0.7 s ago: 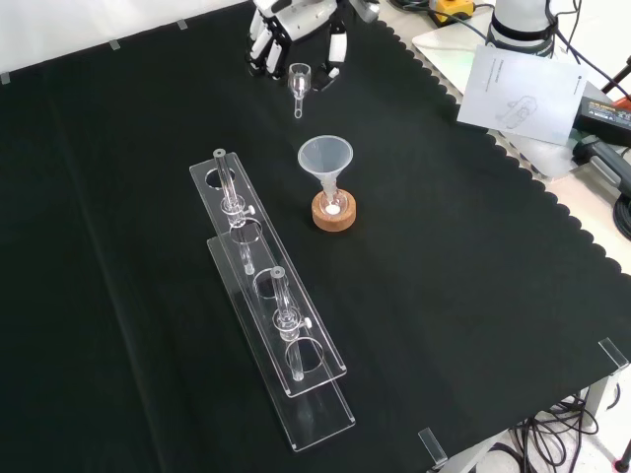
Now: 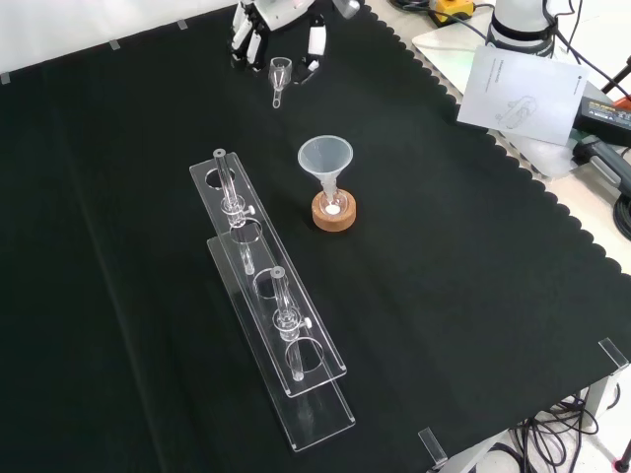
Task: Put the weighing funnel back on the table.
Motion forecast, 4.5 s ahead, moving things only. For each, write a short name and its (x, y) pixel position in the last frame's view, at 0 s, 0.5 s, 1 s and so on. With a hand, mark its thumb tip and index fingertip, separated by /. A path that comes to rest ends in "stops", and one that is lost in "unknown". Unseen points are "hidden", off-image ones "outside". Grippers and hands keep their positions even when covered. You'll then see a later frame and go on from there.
small glass weighing funnel: (279, 77) (263, 92) (246, 108) (229, 132) (218, 152) (215, 165) (216, 174) (219, 177) (216, 178) (213, 179)
five-fingered robot hand: (295, 81)/(258, 71) (279, 96)/(242, 86) (263, 112)/(226, 103) (247, 135)/(209, 128) (236, 154)/(198, 149) (234, 166)/(195, 162) (234, 173)/(196, 170) (235, 176)/(196, 174) (241, 174)/(189, 175) (247, 170)/(180, 175)

